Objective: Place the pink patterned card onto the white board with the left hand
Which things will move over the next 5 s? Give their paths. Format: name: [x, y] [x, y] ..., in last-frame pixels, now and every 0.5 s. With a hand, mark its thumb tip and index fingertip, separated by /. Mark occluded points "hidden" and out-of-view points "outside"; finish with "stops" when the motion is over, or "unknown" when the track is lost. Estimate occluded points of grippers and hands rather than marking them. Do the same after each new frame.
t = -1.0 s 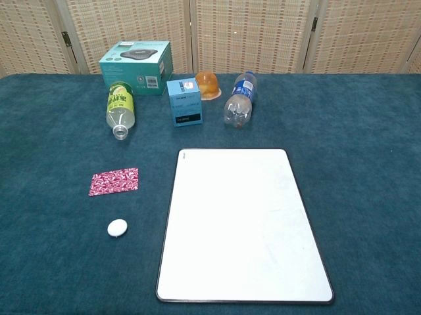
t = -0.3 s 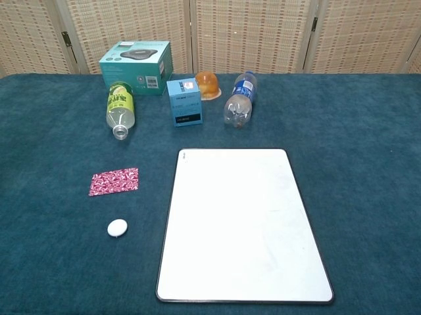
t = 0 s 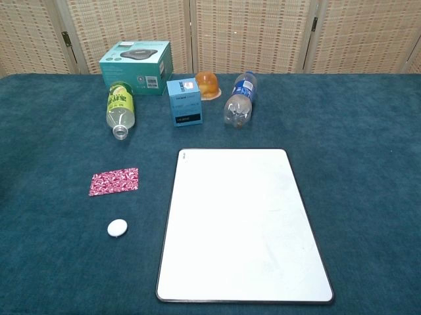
pink patterned card: [114, 182] [114, 182] [114, 182] [114, 182] [114, 182] [114, 182] [119, 183] [143, 169] [196, 182] [212, 205] [212, 205]
left robot hand: outside [33, 155]/[62, 112] [84, 179]/[111, 142] [96, 191]/[120, 158] [102, 196]/[123, 167] [103, 197]/[122, 170] [106, 197]/[125, 171] [126, 180]/[144, 156] [177, 191]/[198, 165] [193, 210]/[227, 171] [157, 202]/[180, 177]

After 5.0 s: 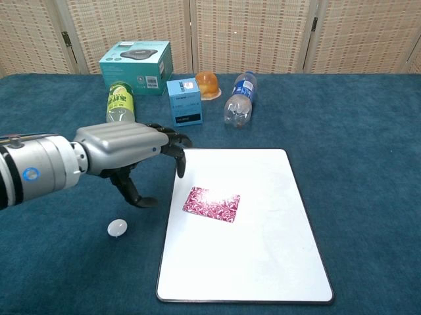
white round magnet: [117, 228] [117, 228] [117, 228] [117, 228] [117, 227] [118, 225] [129, 214] [180, 197] [216, 197] [221, 204] [221, 204]
left robot hand: [157, 202]/[180, 177] [116, 217]/[137, 194] [109, 241]/[128, 215] [112, 239]/[130, 216] [115, 239]/[128, 220] [117, 236]/[127, 219] [127, 225]/[139, 208] [178, 208]/[189, 190] [214, 207]/[226, 190] [212, 202]/[231, 177] [143, 157]/[165, 116]

